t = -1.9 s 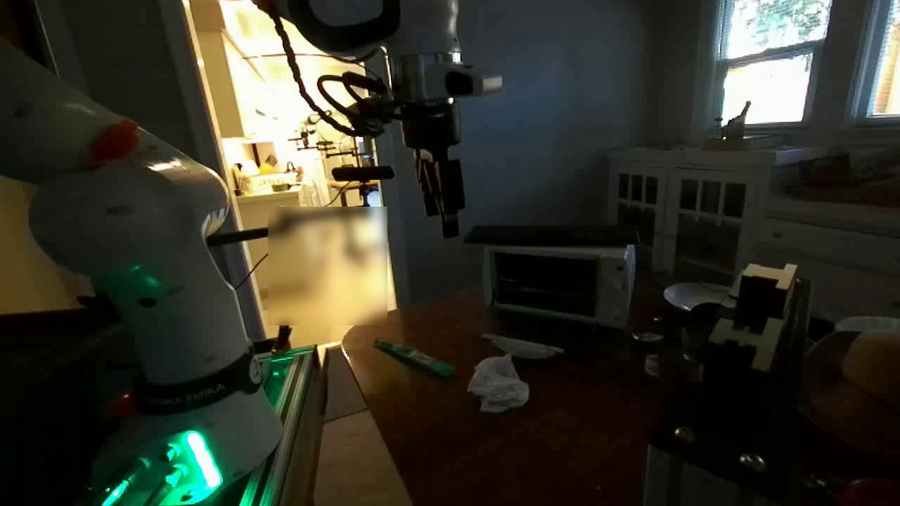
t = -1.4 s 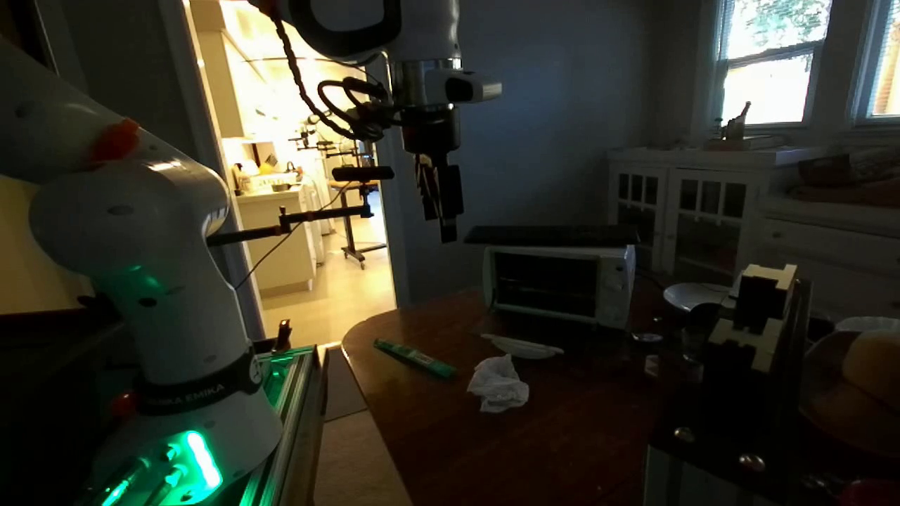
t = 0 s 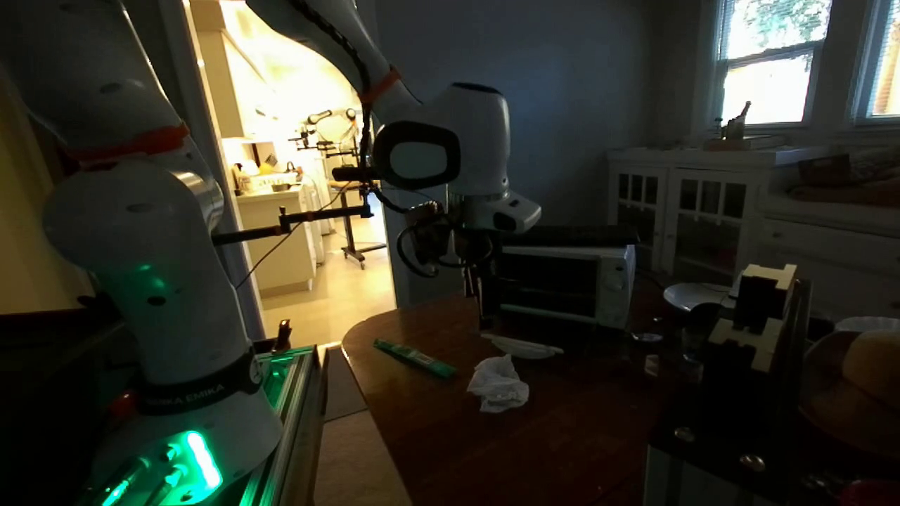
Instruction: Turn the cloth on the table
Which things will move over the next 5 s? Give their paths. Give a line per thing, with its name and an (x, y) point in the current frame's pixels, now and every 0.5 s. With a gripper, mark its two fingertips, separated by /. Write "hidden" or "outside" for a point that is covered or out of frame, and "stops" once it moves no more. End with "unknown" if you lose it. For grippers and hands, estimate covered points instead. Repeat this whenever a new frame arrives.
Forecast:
crumpled white cloth: (498, 384) (498, 384) (498, 384) (498, 384) (498, 384) (498, 384) (498, 384) (498, 385) (502, 389) (516, 396) (540, 404)
gripper: (485, 326)/(471, 297) (483, 361)/(472, 331) (484, 382)/(474, 351) (485, 376)/(475, 346) (481, 390)/(471, 360) (488, 408)/(479, 379) (494, 415)/(484, 387) (494, 417)/(485, 393) (494, 415)/(488, 400) (499, 407)/(498, 407) (526, 412)/(526, 411)

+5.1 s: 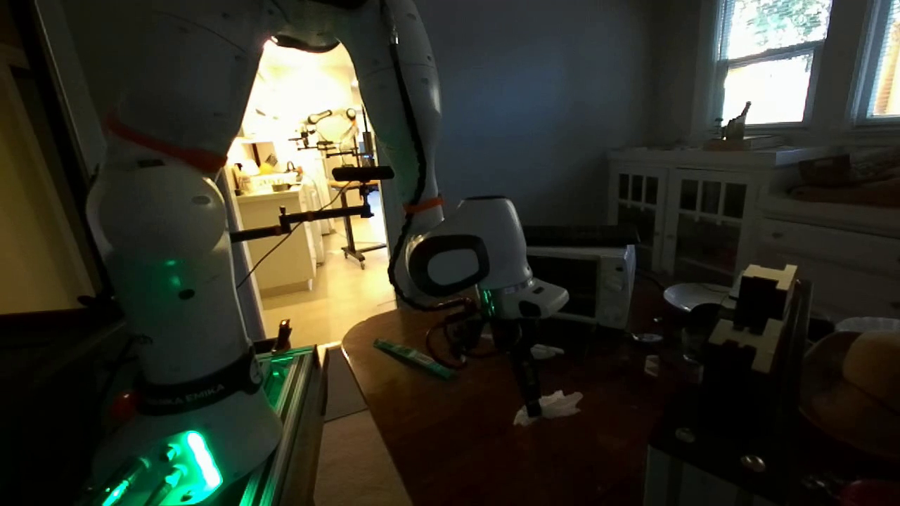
crumpled white cloth: (547, 406) (587, 420) (555, 382) (503, 360) (522, 370) (549, 401) (568, 437) (568, 440) (558, 419) (546, 411) (541, 408)
gripper: (533, 412)/(533, 411) (570, 412)/(570, 412) (538, 373)/(538, 373) (490, 351)/(490, 351) (507, 360)/(507, 360) (532, 391)/(532, 391) (551, 426)/(551, 426) (537, 429)/(537, 429) (524, 405)/(524, 405) (511, 389)/(504, 386) (509, 358)/(492, 346)

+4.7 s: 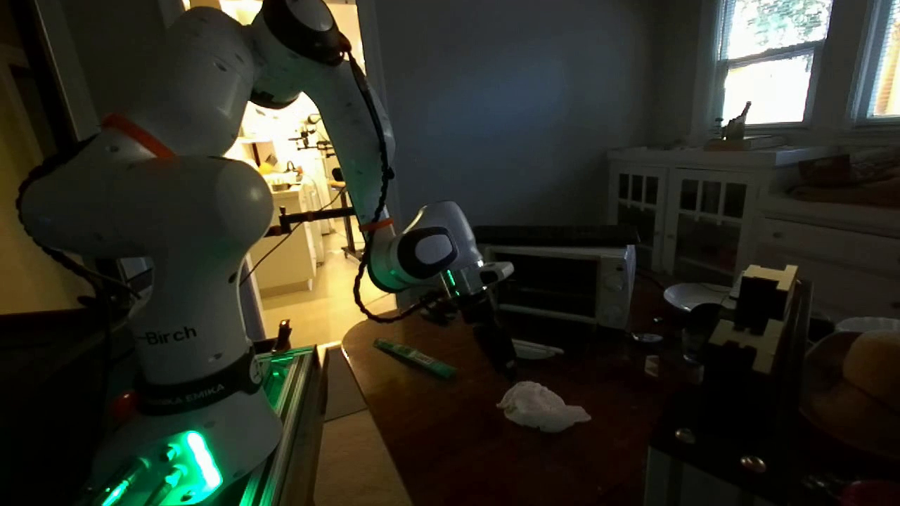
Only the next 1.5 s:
gripper: (511, 378)/(499, 372) (507, 356)/(490, 340) (492, 340)/(480, 317) (488, 319)/(476, 295)

